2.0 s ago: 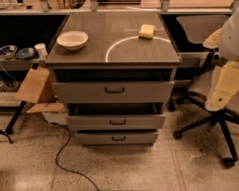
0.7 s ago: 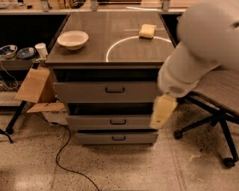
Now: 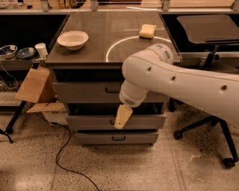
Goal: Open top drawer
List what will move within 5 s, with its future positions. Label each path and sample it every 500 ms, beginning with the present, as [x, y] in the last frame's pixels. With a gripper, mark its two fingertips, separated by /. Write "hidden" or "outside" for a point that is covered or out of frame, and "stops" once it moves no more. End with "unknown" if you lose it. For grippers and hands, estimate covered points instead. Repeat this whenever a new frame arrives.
gray drawer with black handle: [114, 86] [114, 86] [114, 86] [114, 86] [114, 86] [114, 86] [114, 86] [114, 88] [114, 90] [114, 93] [114, 95]
robot gripper: [118, 128]/[127, 84] [106, 123]/[115, 83] [99, 118]/[108, 82] [94, 114]/[104, 79] [90, 109]/[100, 77] [90, 109]/[99, 78] [93, 112]/[102, 82] [99, 117]/[105, 86] [106, 122]/[111, 90] [113, 126]/[115, 94] [121, 131]/[121, 98]

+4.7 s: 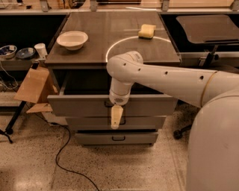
gray drawer with black handle: [114, 94] [114, 96] [114, 98] [114, 101] stops
robot gripper: [115, 128]/[117, 95] [124, 132]/[123, 99] [134, 136]/[129, 102] [144, 140]/[136, 105] [151, 139]/[141, 102] [147, 125]/[138, 90] [141, 111]/[135, 92] [134, 101]/[131, 97] [124, 99]/[123, 96] [121, 106]/[121, 103] [119, 112]/[119, 109]

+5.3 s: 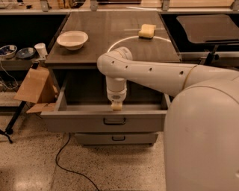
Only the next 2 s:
gray drawer with black handle: [114, 103] [114, 105] [114, 107] [113, 112] [113, 117]
robot gripper: [117, 116]/[117, 113] [124, 120]/[123, 117] [130, 123]/[129, 121] [134, 128]/[133, 126] [138, 134]/[137, 131]

